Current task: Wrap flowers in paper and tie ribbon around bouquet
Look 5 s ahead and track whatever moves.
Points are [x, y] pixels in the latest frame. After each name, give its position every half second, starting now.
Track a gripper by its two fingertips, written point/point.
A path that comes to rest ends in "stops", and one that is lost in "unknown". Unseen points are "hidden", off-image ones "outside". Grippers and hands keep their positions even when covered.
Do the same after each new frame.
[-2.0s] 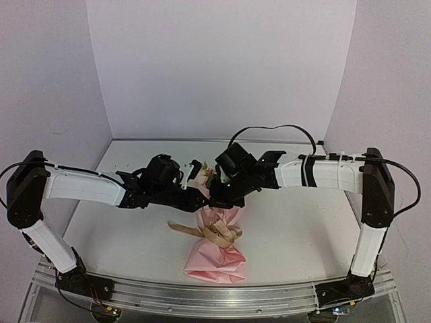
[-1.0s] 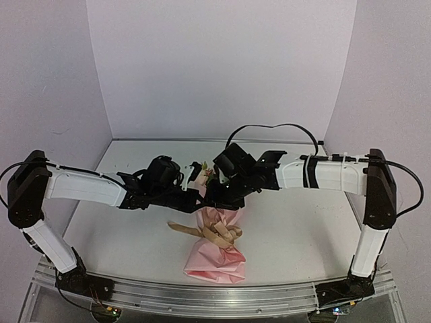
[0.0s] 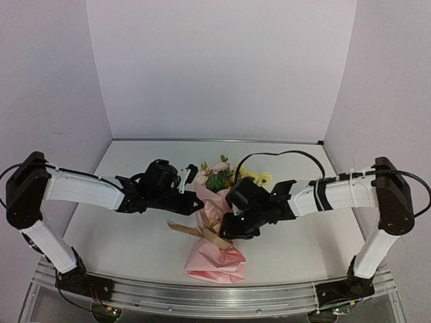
tan ribbon: [211, 231] [209, 230] [208, 230] [211, 230] [216, 230] [219, 231] [220, 233] [220, 234] [218, 233] stops
right gripper: [220, 233]/[222, 237] [223, 233]/[225, 236] [227, 232]/[228, 236] [237, 235]/[238, 239] [252, 241]/[254, 244] [246, 238]/[248, 242] [225, 231]/[227, 235] [217, 230]/[219, 234] [216, 232]/[218, 237] [214, 234]/[217, 240] [216, 237]/[219, 243]

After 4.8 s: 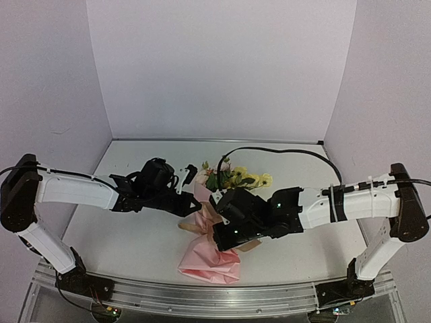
left gripper: [201, 205]/[201, 208] [199, 203]/[199, 205] [198, 201]/[198, 204] [200, 202]/[199, 205] [197, 207]/[196, 209] [193, 213]/[192, 215] [190, 215]/[189, 217] [190, 214]/[190, 216] [190, 212]/[189, 215] [188, 213]/[187, 216] [188, 215]/[187, 218]
right gripper: [213, 236]/[216, 241] [220, 239]/[222, 245] [223, 238]/[226, 246] [218, 229]/[221, 236] [218, 231]/[220, 238] [219, 232]/[220, 238] [221, 229]/[223, 234] [227, 231]/[228, 235] [226, 237]/[227, 241] [223, 237]/[224, 241] [221, 233]/[223, 239]

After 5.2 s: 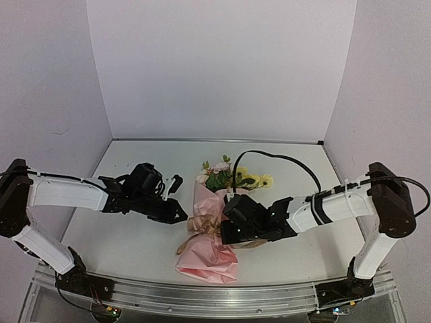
tan ribbon: [213, 231] [214, 232] [215, 233] [215, 234] [217, 235] [219, 235] [220, 236] [223, 237] stops
left gripper: [188, 216]/[187, 219] [198, 218]/[196, 221] [208, 221]/[205, 223] [218, 223]/[215, 226] [218, 225]/[215, 227] [216, 226]/[214, 229] stops
right gripper: [221, 231]/[222, 238] [221, 231]/[222, 238] [220, 232]/[222, 238] [220, 233]/[222, 239] [220, 233]/[221, 239] [219, 233]/[221, 239] [218, 233]/[220, 238] [219, 228]/[221, 233] [220, 224]/[222, 228] [221, 224]/[222, 228] [225, 228]/[226, 232]

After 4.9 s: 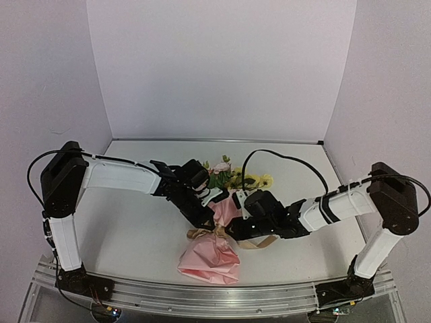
left gripper: [215, 227]/[212, 230] [215, 227]/[212, 230] [211, 226]/[209, 228] [210, 224]/[207, 227] [209, 224]/[207, 226] [209, 223]/[206, 226] [209, 223]/[206, 226] [210, 221]/[207, 224] [210, 220]/[207, 223] [210, 221]/[208, 225] [211, 224]/[209, 228]
right gripper: [225, 229]/[226, 232] [222, 226]/[224, 230] [220, 219]/[221, 222] [218, 220]/[220, 224] [221, 227]/[223, 230] [221, 227]/[223, 231] [220, 226]/[222, 230] [221, 223]/[222, 227] [216, 223]/[218, 227] [213, 224]/[215, 228] [212, 226]/[214, 230]

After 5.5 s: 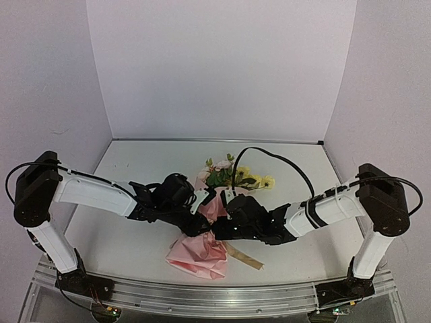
right gripper: [211, 227]/[213, 231] [209, 229]/[212, 233] [204, 234]/[207, 238] [204, 235]/[207, 239] [209, 225]/[210, 229] [227, 220]/[229, 224] [223, 222]/[224, 228] [215, 223]/[216, 229] [210, 222]/[210, 227] [210, 225]/[211, 231] [212, 225]/[213, 231]

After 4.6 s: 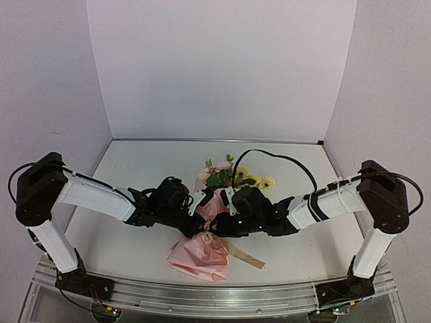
left gripper: [205, 223]/[204, 230] [207, 223]/[206, 229] [209, 223]/[207, 227] [207, 219]/[206, 222] [203, 210]/[202, 213] [211, 223]/[210, 226] stops
right gripper: [210, 225]/[211, 231] [213, 225]/[214, 231] [215, 226]/[217, 230] [216, 226]/[218, 230] [216, 227]/[217, 230] [215, 226]/[217, 230] [215, 225]/[217, 229] [216, 224]/[218, 228] [219, 220]/[220, 225] [215, 220]/[216, 225] [214, 221]/[215, 226]

